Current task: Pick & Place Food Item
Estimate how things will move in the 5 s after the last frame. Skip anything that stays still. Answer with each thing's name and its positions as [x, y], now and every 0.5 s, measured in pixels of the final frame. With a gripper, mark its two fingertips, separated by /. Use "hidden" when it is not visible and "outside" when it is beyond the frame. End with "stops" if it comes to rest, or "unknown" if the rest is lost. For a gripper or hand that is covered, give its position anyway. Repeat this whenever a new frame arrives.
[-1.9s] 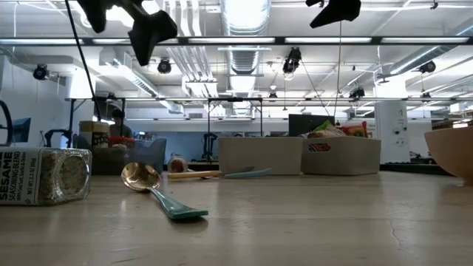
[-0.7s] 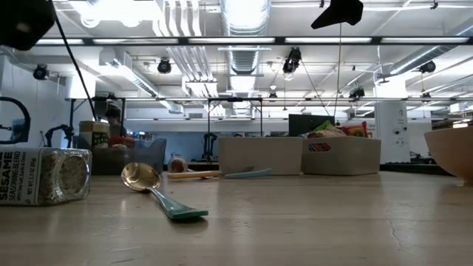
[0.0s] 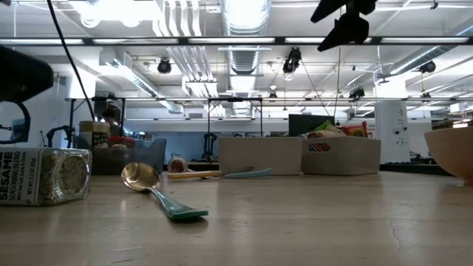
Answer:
grey metal utensil: hidden hidden hidden hidden hidden [79, 28] [194, 55] [218, 65] [232, 70] hidden hidden
robot's left gripper: outside outside outside outside outside [75, 41]/[75, 41] [190, 60]/[190, 60] [217, 67]/[217, 67] [238, 73]/[238, 73] [253, 101]/[253, 101] [250, 129]/[250, 129]
robot's right gripper: [313, 24]/[319, 51] [308, 9]/[313, 39] [309, 5]/[314, 37] [310, 3]/[315, 36] [310, 3]/[315, 36] [310, 2]/[315, 37] [309, 1]/[313, 35] outside/[310, 32] outside/[308, 30] stops

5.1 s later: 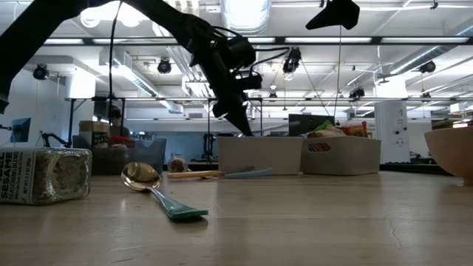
plain white bin: [260, 156] [250, 155] [243, 156] [239, 156] stops
robot's left gripper: [249, 133]/[249, 133] [242, 144]/[242, 144] [234, 138]/[234, 138] [234, 138]/[234, 138] [229, 148]/[229, 148] [225, 156]/[225, 156] [225, 156]/[225, 156] [226, 155]/[222, 158] [228, 153]/[220, 159] [232, 127]/[229, 132] [214, 109]/[222, 102]

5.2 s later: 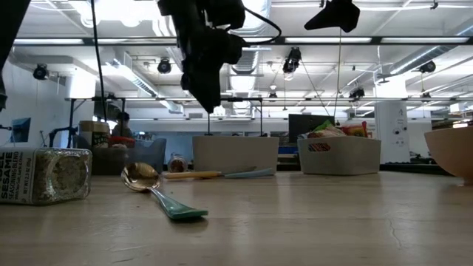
robot's left gripper: [210, 111]/[215, 103] [141, 123]/[137, 110] [89, 119]/[74, 111] [101, 90]/[81, 73] [62, 120]/[7, 92] [25, 146]/outside [34, 159]/outside [36, 164]/outside [38, 163]/outside [33, 184]/outside [27, 195]/outside

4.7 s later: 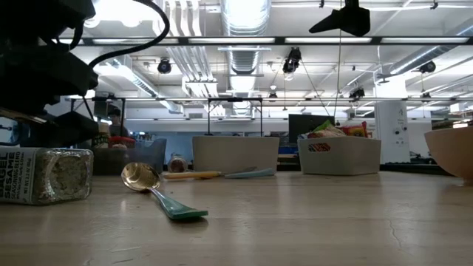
sesame seasoning jar: [24, 176] [34, 175] [50, 100] [124, 48] [175, 10] [182, 1] [183, 0] [184, 0] hidden hidden hidden
robot's left gripper: [31, 193]/outside [22, 195]/outside [36, 133]/outside [118, 77]/[107, 49] [165, 32]/[159, 1] [174, 18]/outside [175, 13]/outside [173, 10]/outside [177, 5]/outside outside outside
robot's right gripper: outside/[310, 32] outside/[310, 32] outside/[305, 33] outside/[254, 21] outside/[227, 5] outside/[218, 4] outside/[208, 4] outside outside outside outside

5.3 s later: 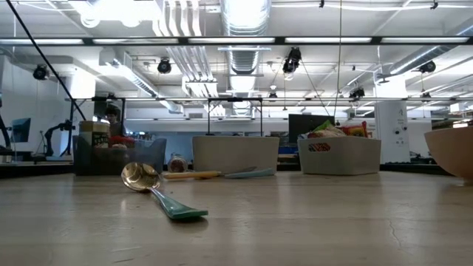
sesame seasoning jar: hidden hidden hidden hidden hidden hidden hidden hidden [150, 114] [145, 132] [140, 144]
robot's left gripper: outside outside outside outside outside outside [162, 22]/[170, 10] [145, 78]/[156, 75] [147, 107]/[156, 105] [146, 123]/[154, 121] [137, 138]/[144, 136]

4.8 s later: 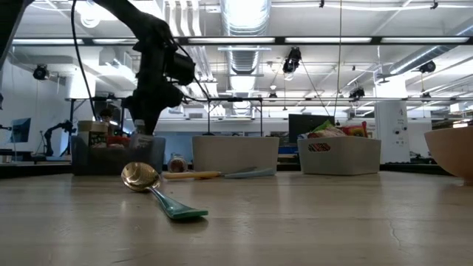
robot's left gripper: [140, 134]/[148, 132] [136, 138]/[144, 137] [134, 140]/[146, 137] [131, 126]/[142, 123] [139, 85]/[142, 74] [141, 68]/[141, 39] [168, 57]/[129, 17] [170, 117]/[121, 103] [170, 167]/[104, 168] [156, 188]/[102, 192] [135, 192]/[129, 193]

